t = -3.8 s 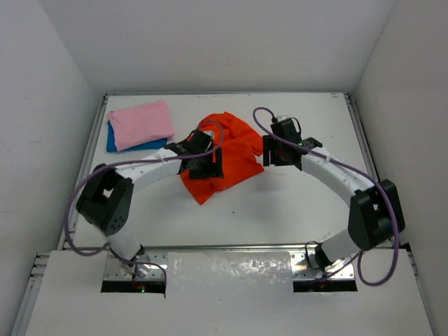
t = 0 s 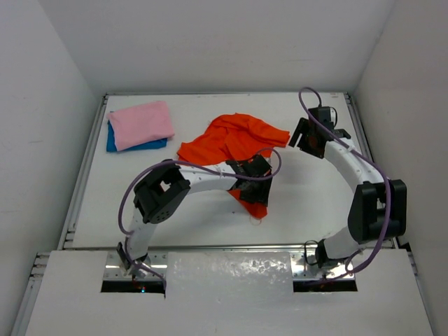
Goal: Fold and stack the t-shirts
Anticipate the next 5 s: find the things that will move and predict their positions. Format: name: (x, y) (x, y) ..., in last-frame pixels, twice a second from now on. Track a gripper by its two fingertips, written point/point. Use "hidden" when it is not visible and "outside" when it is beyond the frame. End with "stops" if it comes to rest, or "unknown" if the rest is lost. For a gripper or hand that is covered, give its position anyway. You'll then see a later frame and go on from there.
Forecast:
orange t-shirt: (237, 154) (233, 161) (230, 167) (230, 167) (232, 160) (238, 147) (236, 141) (199, 159) (127, 196) (178, 184) (216, 175)
left gripper: (242, 199)/(265, 205) (220, 204)/(241, 207) (201, 208)/(219, 209) (209, 206)/(219, 207) (208, 186)/(214, 186) (198, 152)/(202, 150) (162, 130)/(166, 127) (135, 134)/(139, 130) (131, 136)/(134, 131) (186, 122)/(190, 118) (225, 112)/(230, 109)
right gripper: (290, 146)/(316, 156) (280, 152)/(304, 162) (271, 159)/(293, 169) (275, 171)/(299, 178) (284, 157)/(299, 161) (304, 126)/(307, 129) (338, 104)/(340, 108) (349, 103)/(351, 112) (340, 105)/(345, 125) (297, 146)/(308, 160) (266, 175)/(281, 185)

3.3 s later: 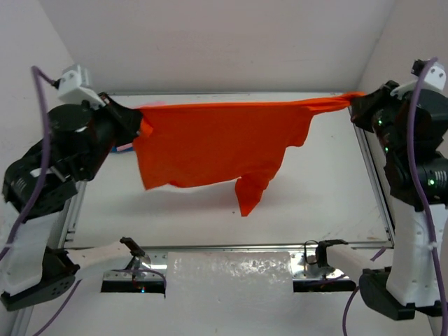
orange t-shirt: (225, 146) (152, 183) (159, 188) (210, 176) (219, 173) (222, 171) (225, 170) (228, 168) (232, 166) (235, 164) (238, 162)
left gripper: (137, 133)/(141, 129) (132, 135)/(136, 131) (166, 127)/(169, 123) (221, 113)/(225, 109) (220, 115)/(227, 111) (213, 119)/(223, 115) (206, 122)/(218, 119) (199, 126)/(214, 122) (191, 130)/(209, 126) (184, 134)/(205, 130) (177, 138)/(200, 134)
right gripper: (351, 102)/(353, 108) (344, 104)/(348, 120) (313, 131)/(322, 147) (270, 172)/(284, 182) (268, 173)/(285, 182) (272, 169)/(290, 178) (276, 165)/(295, 174) (280, 161)/(300, 170) (284, 157)/(305, 166) (288, 153)/(311, 162) (292, 149)/(316, 158)

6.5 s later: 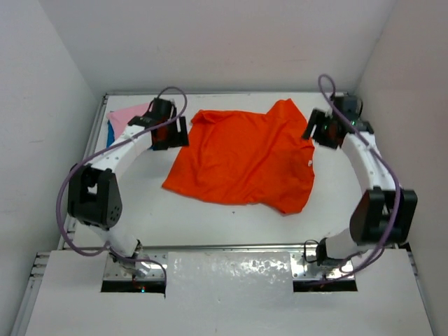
left gripper: (155, 149)/(187, 145) (153, 174)/(183, 172) (155, 187)/(179, 186) (165, 181)/(176, 181) (162, 180)/(176, 180) (158, 180)/(176, 180) stops
right gripper: (304, 138)/(331, 147) (301, 180)/(327, 188) (299, 207)/(320, 213) (298, 209)/(306, 212) (289, 183)/(299, 186) (280, 156)/(299, 160) (280, 150)/(302, 155) (281, 153)/(301, 157) (282, 155)/(301, 159) (283, 157)/(300, 160) (284, 159)/(299, 162)

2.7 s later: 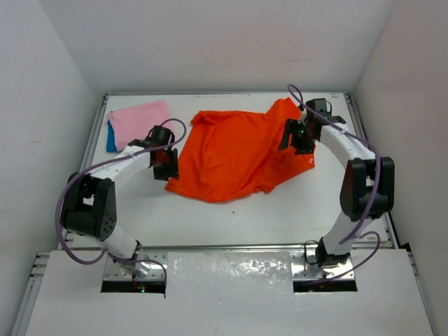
left gripper: (158, 180)/(176, 179) (157, 180)/(176, 180) (157, 181)/(177, 180) (156, 181)/(177, 180) (156, 181)/(177, 180) (155, 181)/(177, 181) (155, 182)/(177, 181) (154, 182)/(177, 181) (154, 182)/(177, 182) (153, 183)/(177, 182) (152, 188)/(176, 187)
right gripper: (279, 149)/(302, 154) (280, 151)/(302, 156) (281, 153)/(301, 157) (282, 155)/(301, 159) (283, 158)/(300, 161) (284, 160)/(299, 163) (285, 162)/(299, 164) (286, 164)/(298, 166) (287, 166)/(297, 168) (289, 168)/(297, 170) (293, 173)/(299, 175)

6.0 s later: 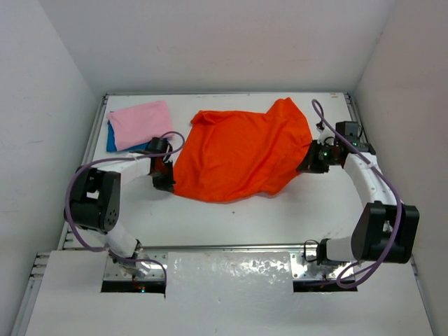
orange t-shirt: (243, 151) (236, 153) (224, 158) (189, 184) (167, 201) (167, 201) (167, 201) (180, 196) (214, 182) (242, 169) (242, 169)
left gripper: (169, 190)/(174, 189) (156, 158)/(159, 155) (145, 136)/(148, 132) (153, 167)/(156, 163) (157, 187)/(160, 183) (156, 185)/(159, 181) (155, 182)/(157, 178) (156, 174)/(159, 170) (163, 168)/(166, 164) (169, 169)/(172, 165) (169, 169)/(172, 165)
right gripper: (296, 169)/(300, 171) (338, 153)/(342, 156) (361, 144)/(366, 148) (297, 173)/(310, 175) (244, 190)/(262, 191) (218, 190)/(233, 189) (209, 195)/(217, 196) (223, 187)/(228, 188) (254, 158)/(258, 159) (275, 137)/(287, 140) (283, 158)/(306, 165)

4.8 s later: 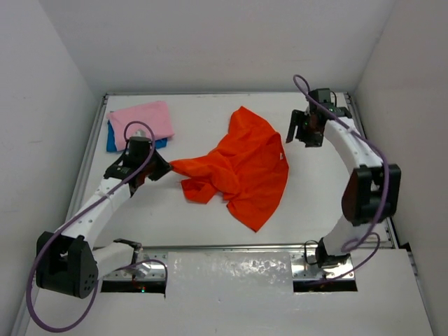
orange t-shirt: (242, 169) (242, 169) (242, 169) (242, 169) (242, 169) (242, 169) (242, 169) (242, 169) (234, 174) (226, 179) (235, 187)
left gripper: (169, 169)/(172, 165) (169, 169)/(172, 165) (169, 169)/(172, 165) (170, 169)/(173, 165) (171, 170)/(174, 166) (171, 170)/(174, 166) (171, 170)/(174, 166) (170, 170)/(172, 166) (162, 155)/(164, 151) (153, 138)/(156, 133) (159, 148)/(162, 144)
right gripper: (287, 142)/(311, 146) (276, 182)/(299, 194) (257, 206)/(279, 220) (249, 213)/(268, 227) (252, 219)/(269, 233) (248, 222)/(268, 236) (249, 225)/(269, 238) (253, 225)/(263, 232) (276, 195)/(283, 200) (301, 162)/(306, 165) (331, 157)/(335, 161)

